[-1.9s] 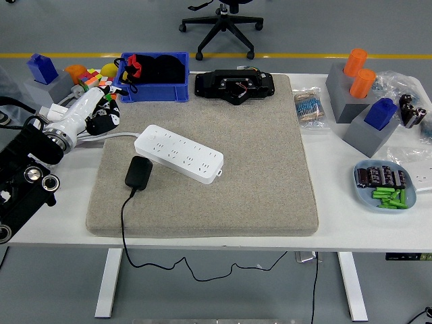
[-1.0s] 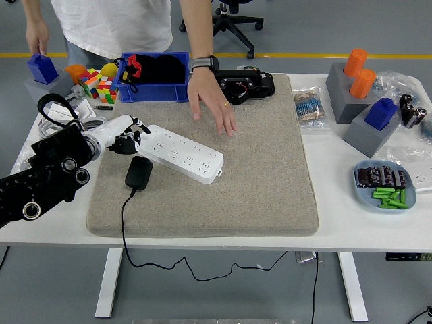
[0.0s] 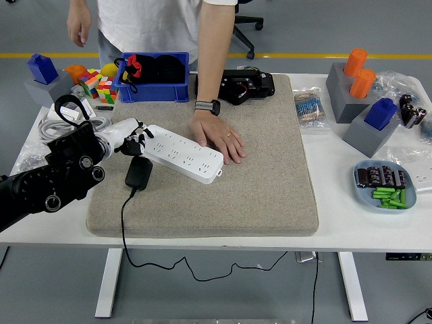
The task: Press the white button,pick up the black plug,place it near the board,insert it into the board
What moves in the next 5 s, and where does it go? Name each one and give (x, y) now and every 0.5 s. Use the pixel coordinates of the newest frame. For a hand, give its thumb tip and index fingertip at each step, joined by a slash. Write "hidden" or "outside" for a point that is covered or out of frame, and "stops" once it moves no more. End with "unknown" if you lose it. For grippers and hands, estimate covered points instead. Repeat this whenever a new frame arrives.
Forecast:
black plug: (138, 173) (138, 173) (138, 173) (138, 173) (138, 173) (138, 173) (138, 173) (138, 173) (137, 171) (142, 167) (145, 153)
white and black robot hand: (142, 136)/(153, 137) (142, 136)/(153, 137) (136, 108)/(149, 108) (139, 125)/(139, 107) (141, 160)/(126, 129) (151, 180)/(127, 150) (155, 183)/(128, 154) (154, 180)/(130, 156) (149, 184)/(131, 164) (153, 180)/(135, 161) (149, 167)/(137, 146)
human hand on the left: (84, 43)/(82, 47) (84, 45)/(82, 48) (92, 61)/(88, 65) (95, 70)/(79, 75) (96, 72)/(77, 77) stops
human hand on the right: (203, 145)/(227, 163) (203, 145)/(227, 163) (199, 143)/(226, 162) (193, 143)/(227, 159) stops

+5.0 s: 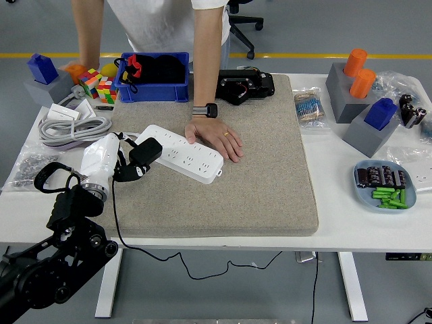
black plug: (145, 153) (147, 142) (151, 140) (153, 140) (154, 139) (155, 142) (152, 145) (150, 149) (149, 154) stops
white and black robot hand: (149, 167)/(137, 146) (149, 156)/(140, 134) (154, 154)/(143, 134) (157, 153)/(144, 134) (158, 153)/(145, 134) (159, 155)/(146, 137) (156, 159)/(142, 141) (154, 163)/(140, 145) (154, 169)/(139, 150) (156, 171)/(142, 150) (155, 170)/(140, 144)
human hand on the left: (97, 73)/(78, 77) (97, 73)/(78, 77) (97, 73)/(78, 77) (97, 73)/(78, 77) (97, 73)/(78, 77) (97, 73)/(78, 77) (97, 73)/(78, 77) (113, 78)/(103, 87) (127, 113)/(124, 121) (130, 134)/(128, 139) (131, 133)/(128, 138)
human hand on the right: (191, 142)/(226, 158) (191, 142)/(226, 158) (191, 142)/(226, 158) (191, 143)/(227, 158) (193, 144)/(227, 159) (194, 145)/(227, 161) (194, 146)/(227, 161) (194, 147)/(227, 162) (195, 150)/(226, 166) stops

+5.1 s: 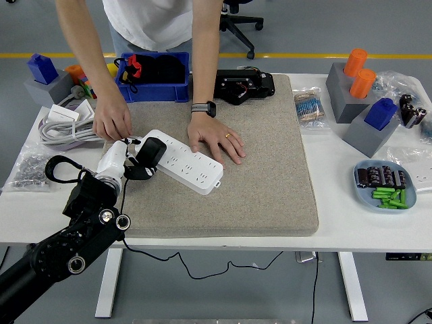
white and black robot hand: (155, 169)/(140, 142) (155, 170)/(142, 144) (153, 170)/(142, 145) (146, 172)/(135, 147) (143, 172)/(131, 148) (144, 174)/(135, 150) (147, 173)/(140, 150) (146, 173)/(140, 152) (145, 174)/(138, 154) (142, 175)/(135, 156) (133, 175)/(129, 157)
human hand on the left: (131, 133)/(128, 138) (132, 133)/(128, 138) (134, 133)/(131, 139) (134, 134)/(131, 141) (136, 133)/(133, 141) (144, 128)/(139, 139) (155, 127)/(146, 140) (151, 128)/(146, 134) (132, 114)/(129, 122) (132, 119)/(132, 128) (155, 139)/(158, 150)

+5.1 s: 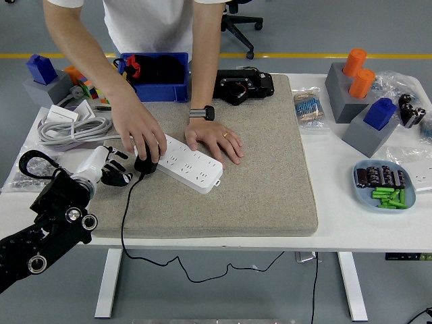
black plug: (147, 157) (148, 157) (149, 157) (150, 157) (150, 157) (150, 157) (150, 157) (150, 157) (152, 154) (155, 151) (156, 150)
white and black robot hand: (132, 175)/(128, 157) (126, 173)/(121, 155) (134, 173)/(119, 151) (139, 166)/(125, 138) (144, 165)/(139, 132) (151, 172)/(150, 137) (158, 177)/(153, 144) (157, 177)/(153, 143) (160, 173)/(156, 139) (164, 170)/(160, 137) (167, 168)/(160, 135)
human hand on the left: (159, 143)/(163, 154) (159, 143)/(163, 154) (161, 140)/(166, 155) (125, 65)/(130, 71) (100, 50)/(91, 56) (87, 68)/(69, 74) stops

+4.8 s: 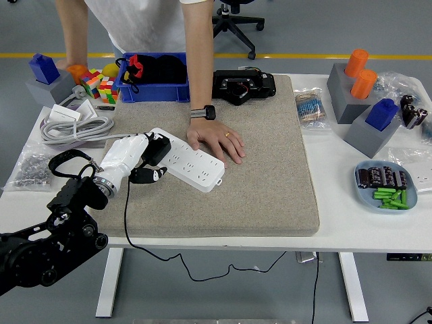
white and black robot hand: (166, 169)/(162, 136) (168, 166)/(157, 133) (154, 138)/(144, 107) (118, 103)/(98, 79) (89, 78)/(63, 61) (80, 91)/(54, 80) (77, 105)/(53, 95) (75, 111)/(55, 103) (75, 112)/(57, 106) (75, 112)/(58, 105) (77, 113)/(62, 107)
human hand on the right: (196, 149)/(225, 167) (196, 149)/(225, 167) (173, 74)/(187, 89) (69, 15)/(74, 20) outside outside outside outside outside outside outside

